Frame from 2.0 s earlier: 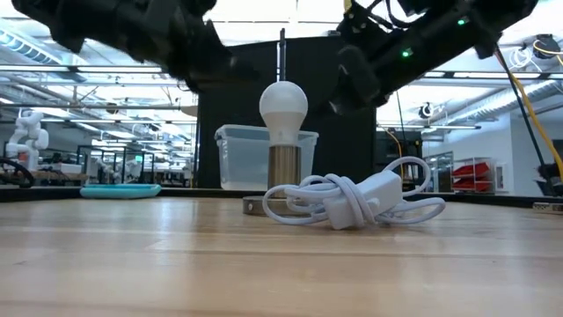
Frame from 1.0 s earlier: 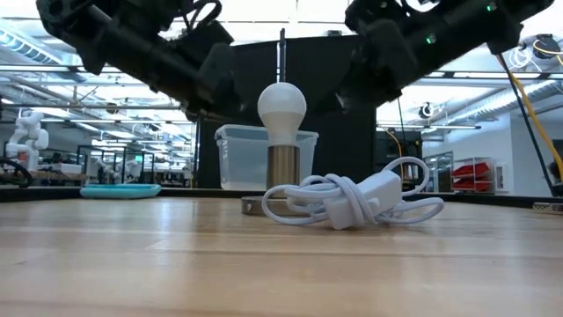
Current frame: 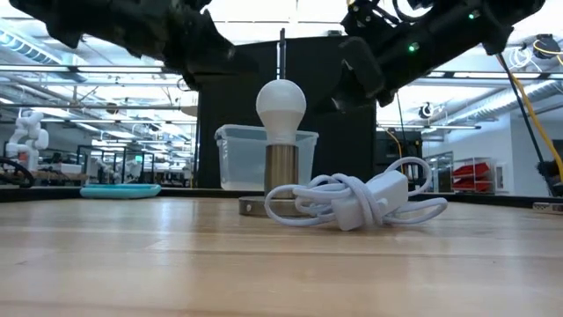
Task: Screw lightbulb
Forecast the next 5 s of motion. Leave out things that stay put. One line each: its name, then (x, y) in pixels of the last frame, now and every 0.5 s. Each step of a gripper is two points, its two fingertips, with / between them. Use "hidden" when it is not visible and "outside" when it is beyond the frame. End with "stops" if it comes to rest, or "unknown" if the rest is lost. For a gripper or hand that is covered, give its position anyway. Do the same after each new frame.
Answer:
white light bulb: (281, 110) (285, 112) (280, 113) (276, 111) (275, 111) (277, 112) (258, 107) (258, 107) (260, 108) (264, 109) (270, 111)
metal lamp base: (281, 185) (285, 185) (283, 185) (277, 185) (276, 185) (278, 185) (258, 185) (258, 185) (260, 185) (262, 185) (266, 185)
bundled white power cord: (358, 198) (356, 198) (356, 198) (332, 197) (331, 197) (329, 197) (288, 199) (280, 198) (277, 198) stops
robot's left gripper: (261, 65)/(261, 65) (265, 100)/(265, 100) (263, 119)/(263, 119) (259, 110)/(259, 110) (251, 100)/(251, 100) (265, 103)/(265, 103) (259, 124)/(259, 124) (253, 93)/(253, 93) (237, 72)/(237, 72) (250, 90)/(250, 90) (252, 99)/(252, 99)
robot's right gripper: (313, 110)/(313, 110) (299, 101)/(299, 101) (302, 103)/(302, 103) (314, 123)/(314, 123) (296, 119)/(296, 119) (290, 110)/(290, 110) (294, 108)/(294, 108) (303, 121)/(303, 121) (283, 98)/(283, 98) (277, 91)/(277, 91) (287, 94)/(287, 94)

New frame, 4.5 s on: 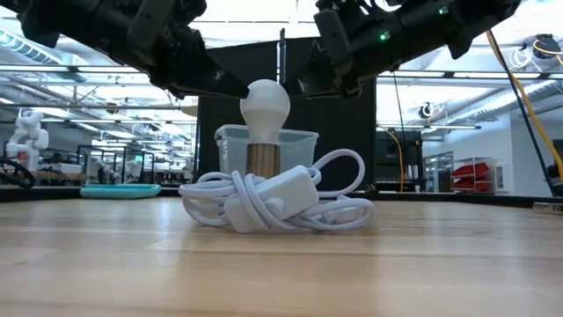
bundled white power cord: (275, 197) (274, 197) (172, 195) (170, 195) (169, 194) (167, 194) (178, 190) stops
robot's left gripper: (250, 91)/(250, 91) (252, 99)/(252, 99) (253, 107)/(253, 107) (236, 73)/(236, 73) (246, 102)/(246, 102) (251, 111)/(251, 111) (256, 105)/(256, 105) (214, 18)/(214, 18) (178, 6)/(178, 6) (180, 56)/(180, 56) (195, 113)/(195, 113)
robot's right gripper: (278, 92)/(278, 92) (287, 94)/(287, 94) (294, 103)/(294, 103) (302, 127)/(302, 127) (289, 115)/(289, 115) (291, 113)/(291, 113) (303, 117)/(303, 117) (306, 86)/(306, 86) (363, 32)/(363, 32) (394, 42)/(394, 42) (393, 42)/(393, 42)

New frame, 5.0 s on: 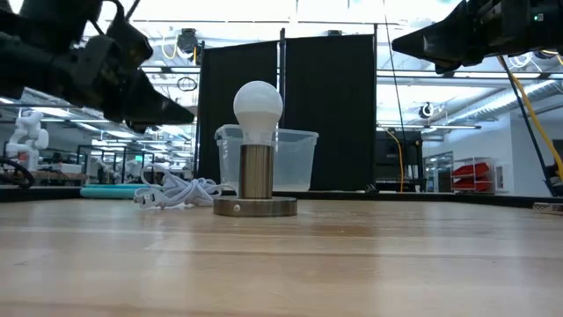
white light bulb: (258, 110) (258, 110) (270, 110) (282, 110) (317, 108) stops
metal lamp base: (255, 185) (255, 185) (268, 185) (281, 186) (316, 187) stops
bundled white power cord: (178, 190) (178, 190) (185, 191) (192, 192) (219, 192) stops
robot's left gripper: (195, 113)/(195, 113) (230, 155)/(232, 151) (244, 175)/(245, 173) (264, 158)/(264, 158) (300, 179)/(302, 179) (302, 179)/(303, 178) (302, 179)/(303, 179) (301, 180)/(303, 179) (301, 180)/(302, 180) (301, 184)/(301, 184) (299, 186)/(300, 186)
robot's right gripper: (393, 42)/(393, 42) (391, 42)/(391, 42) (391, 42)/(391, 42) (391, 38)/(391, 38) (380, 28)/(380, 28) (366, 43)/(366, 63) (323, 56)/(330, 75) (299, 91)/(306, 102) (308, 101)/(307, 112) (331, 105)/(309, 111) (305, 75)/(294, 89)

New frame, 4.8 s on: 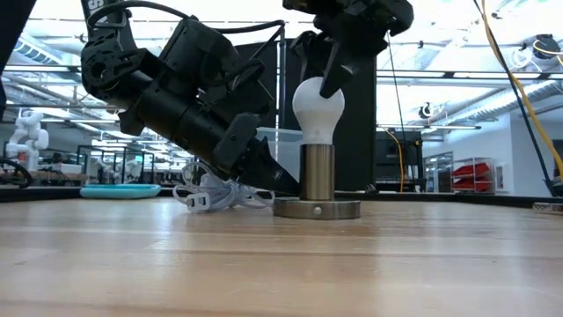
robot's right gripper: (322, 96)/(301, 102) (294, 67)/(300, 91) (295, 87)/(317, 108) (299, 103)/(316, 121) (316, 107)/(300, 114) (297, 101)/(286, 108) (281, 88)/(306, 116) (292, 103)/(328, 127) (299, 105)/(323, 124) (310, 110)/(317, 124) (311, 111)/(306, 121)

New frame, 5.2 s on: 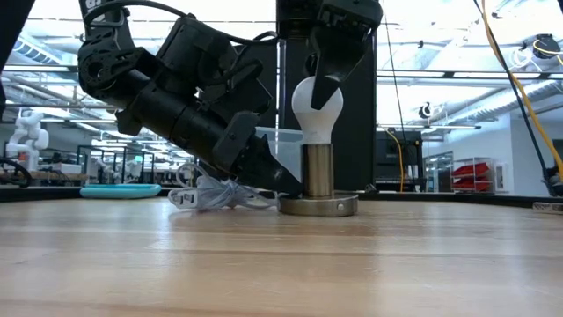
robot's left gripper: (298, 186)/(301, 186) (311, 159)/(325, 154) (327, 169)/(339, 168) (327, 177)/(338, 176) (331, 180)/(341, 177) (332, 185)/(340, 181) stops
robot's right gripper: (311, 111)/(306, 121) (308, 111)/(305, 121) (313, 112)/(311, 123) (312, 109)/(312, 121) (317, 100)/(314, 114) (315, 87)/(315, 111) (321, 90)/(323, 113) (319, 96)/(319, 111) (332, 98)/(314, 107) (330, 97)/(302, 104) (321, 89)/(322, 109)

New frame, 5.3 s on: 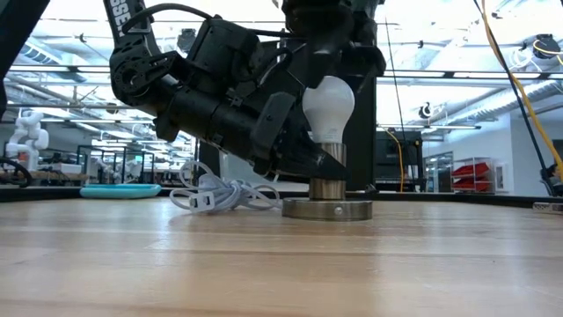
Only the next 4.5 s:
robot's right gripper: (309, 87)/(333, 111) (310, 100)/(331, 118) (324, 103)/(320, 115) (330, 107)/(302, 110) (321, 100)/(317, 119) (300, 93)/(328, 120) (308, 107)/(327, 123) (331, 110)/(319, 123) (329, 112)/(307, 122) (321, 92)/(326, 124)

